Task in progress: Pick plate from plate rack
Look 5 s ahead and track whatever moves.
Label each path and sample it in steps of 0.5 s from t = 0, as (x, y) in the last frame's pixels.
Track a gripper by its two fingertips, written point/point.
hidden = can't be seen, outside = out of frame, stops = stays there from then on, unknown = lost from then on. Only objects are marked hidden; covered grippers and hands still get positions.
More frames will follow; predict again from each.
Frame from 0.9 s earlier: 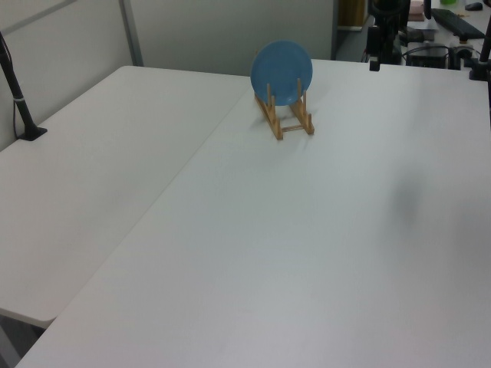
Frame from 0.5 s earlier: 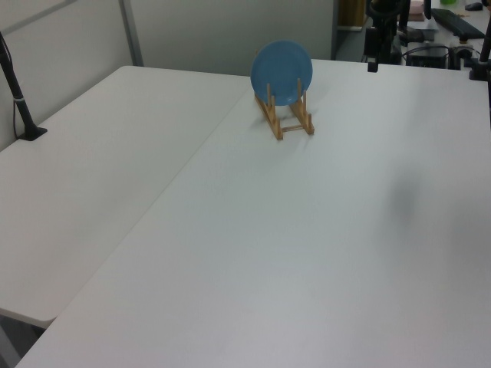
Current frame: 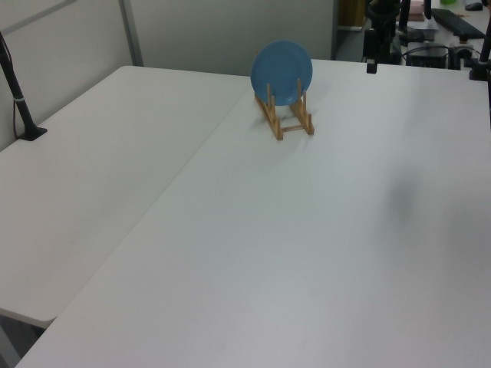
blue plate: (282, 73) (282, 73) (282, 73) (282, 73) (282, 73) (282, 73) (282, 73) (279, 69) (284, 45) (280, 45) (300, 101)
gripper: (383, 59)/(371, 73) (366, 53)/(353, 65) (325, 24)/(309, 37) (318, 18)/(307, 34) (312, 45)/(307, 53) (306, 48)/(303, 53) (301, 43)/(298, 48) (298, 44)/(297, 46) (303, 19)/(302, 21) (303, 26)/(302, 26) (314, 79)/(314, 80)

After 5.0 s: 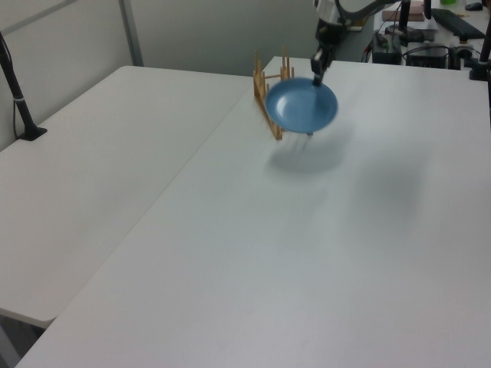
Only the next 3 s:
blue plate: (302, 105) (356, 135) (382, 157) (381, 166) stops
gripper: (317, 83)/(316, 84) (348, 117)/(348, 117) (362, 139)/(363, 140) (355, 137)/(363, 140) (346, 96)/(357, 105) (354, 62)/(355, 73) (380, 32)/(370, 48)

